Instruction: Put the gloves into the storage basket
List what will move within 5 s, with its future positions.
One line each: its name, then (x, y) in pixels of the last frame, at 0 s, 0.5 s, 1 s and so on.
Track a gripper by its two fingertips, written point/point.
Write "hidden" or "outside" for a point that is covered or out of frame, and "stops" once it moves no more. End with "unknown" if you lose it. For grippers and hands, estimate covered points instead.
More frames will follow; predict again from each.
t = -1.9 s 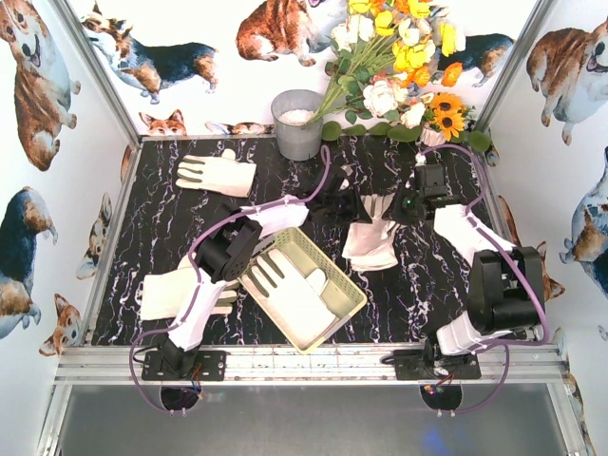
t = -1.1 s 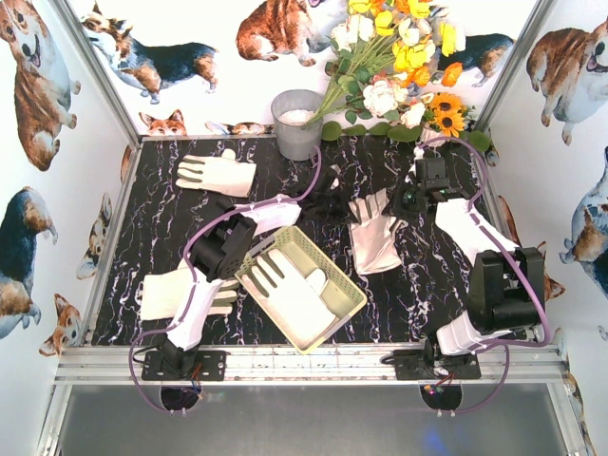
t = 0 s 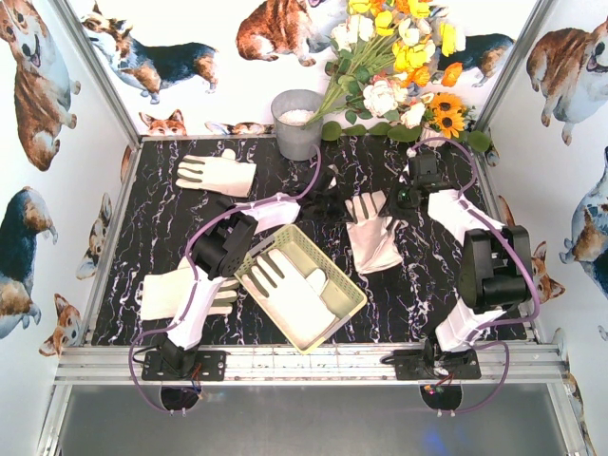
cream work glove: (373, 234) (367, 231) (365, 231) (364, 231) stops
robot's left gripper: (352, 220)/(352, 220) (339, 207)/(346, 205) (357, 202)/(364, 199) (346, 211)/(357, 207) (334, 215)/(349, 208) (336, 227)/(350, 220) (339, 231)/(348, 227) (338, 234)/(348, 230) (341, 237)/(345, 235) stops
robot's right gripper: (381, 214)/(382, 214) (380, 211)/(380, 211) (377, 208)/(378, 208) (375, 212)/(382, 217) (371, 218)/(383, 227) (372, 239)/(382, 247) (378, 240)/(388, 248) (381, 248)/(388, 253) (377, 252)/(379, 253) (381, 229)/(396, 240) (380, 227)/(394, 238)

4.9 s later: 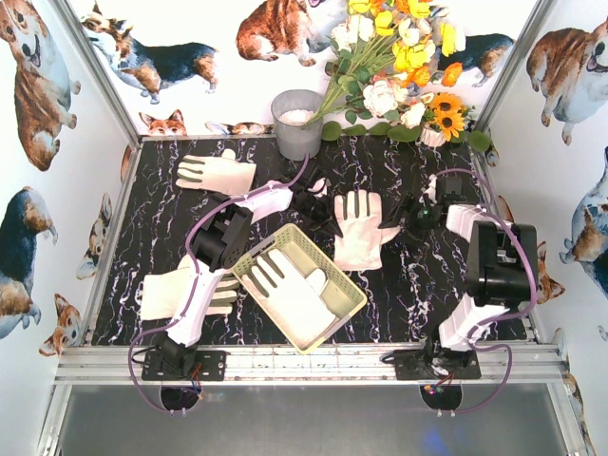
cream work glove: (360, 231) (360, 231) (362, 226) (367, 211) (356, 212) (328, 249) (309, 278) (301, 292) (297, 296) stops
robot's left gripper: (341, 238)/(342, 237) (341, 238)/(342, 237) (344, 236)/(344, 236) (355, 215)/(355, 215) (336, 222)/(336, 222) (319, 266)/(319, 266) (299, 293)/(299, 293) (290, 306)/(290, 306) (284, 304)/(298, 301) (288, 291)/(297, 289) (289, 291)/(293, 290)
robot's right gripper: (380, 226)/(395, 237) (372, 223)/(383, 232) (373, 231)/(373, 232) (384, 207)/(385, 207) (365, 207)/(365, 207) (329, 247)/(330, 247) (305, 273)/(306, 273) (296, 284)/(297, 284) stops

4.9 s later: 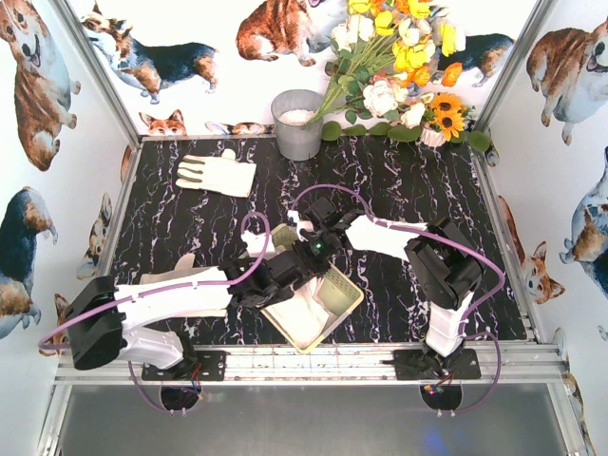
cream work glove with grey band: (217, 175) (217, 175) (217, 175) (217, 175) (217, 175) (217, 175) (217, 175) (217, 175) (217, 175) (222, 174) (237, 173)
robot's left gripper: (283, 293)/(288, 292) (282, 298)/(285, 297) (284, 298)/(288, 297) (284, 298)/(288, 297) (284, 298)/(288, 297) (287, 282)/(298, 279) (229, 244)/(252, 232) (188, 214)/(203, 201) (176, 184)/(184, 172) (182, 173)/(184, 168) (190, 169)/(190, 169)
robot's right gripper: (295, 288)/(296, 288) (293, 279)/(301, 277) (302, 266)/(308, 263) (306, 278)/(307, 278) (304, 280)/(306, 279) (311, 252)/(322, 250) (349, 231)/(368, 230) (373, 220)/(395, 223) (387, 216)/(408, 225) (386, 211)/(405, 223) (378, 210)/(395, 219)

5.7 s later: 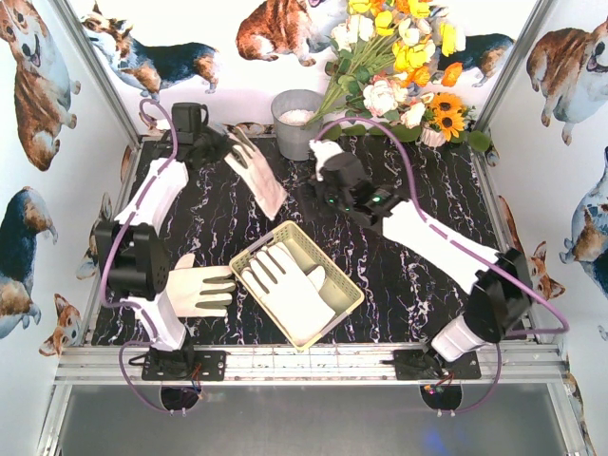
cream work glove with grey band: (256, 172) (267, 169) (275, 169) (284, 171) (329, 189) (361, 227) (365, 232) (364, 225) stops
robot's left gripper: (234, 142)/(234, 142) (257, 144)/(257, 144) (261, 151)/(261, 151) (261, 155)/(264, 141) (240, 143)/(257, 116) (244, 154)/(267, 134) (229, 181)/(256, 166) (224, 190)/(252, 175) (208, 198)/(237, 181) (182, 223)/(208, 203) (178, 240)/(197, 229)
robot's right gripper: (303, 208)/(328, 197) (274, 215)/(298, 196) (280, 200)/(300, 184) (295, 191)/(296, 191) (338, 196)/(339, 196) (365, 238)/(365, 238) (377, 238)/(377, 238) (372, 229)/(378, 230) (379, 218)/(392, 220) (372, 235)/(380, 237) (370, 234)/(378, 236)

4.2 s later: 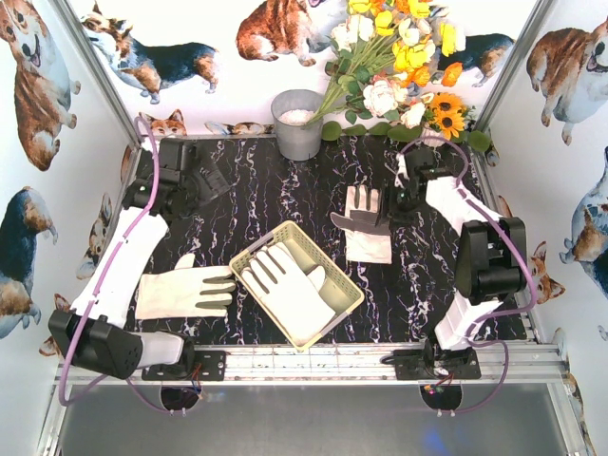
cream work glove: (184, 292) (184, 292) (184, 292) (184, 292) (186, 290) (189, 281) (191, 255) (200, 216) (242, 183) (265, 173) (282, 182)
robot's left gripper: (197, 204)/(226, 186) (174, 232)/(198, 212) (181, 248)/(195, 241) (180, 259)/(197, 252) (190, 282)/(208, 274) (206, 272)/(206, 272) (203, 243)/(203, 243) (195, 200)/(195, 200) (236, 168)/(236, 168) (264, 155)/(264, 155) (262, 162)/(263, 158)
robot's right gripper: (377, 224)/(388, 226) (371, 238)/(378, 240) (369, 230)/(378, 232) (371, 213)/(381, 216) (373, 207)/(383, 209) (377, 203)/(387, 205) (381, 202)/(393, 204) (341, 207)/(356, 205) (281, 216)/(300, 208) (276, 205)/(295, 196) (289, 199)/(289, 199)

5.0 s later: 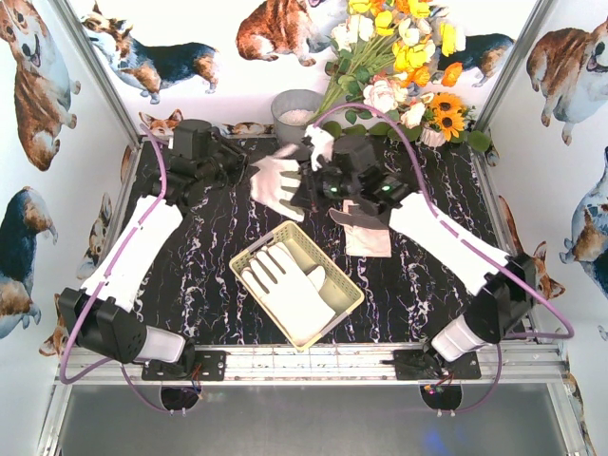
cream work glove: (283, 183) (322, 192) (316, 219) (315, 221) (321, 225) (329, 206) (332, 173) (328, 148) (326, 136) (342, 147) (369, 163)
robot's left gripper: (260, 164)/(263, 157) (264, 154)/(279, 148) (314, 170)/(319, 175) (334, 192)/(336, 195) (332, 205)/(332, 205) (332, 180)/(332, 180) (330, 135)/(330, 135) (320, 107)/(320, 107) (321, 98)/(321, 98) (312, 120)/(319, 116) (319, 152)/(328, 149)
robot's right gripper: (291, 200)/(292, 200) (324, 207)/(325, 207) (325, 229)/(325, 229) (326, 230)/(326, 230) (335, 228)/(335, 228) (337, 206)/(355, 203) (347, 173)/(362, 174) (338, 163)/(349, 161) (324, 158)/(336, 154) (345, 162)/(346, 162) (369, 178)/(369, 178)

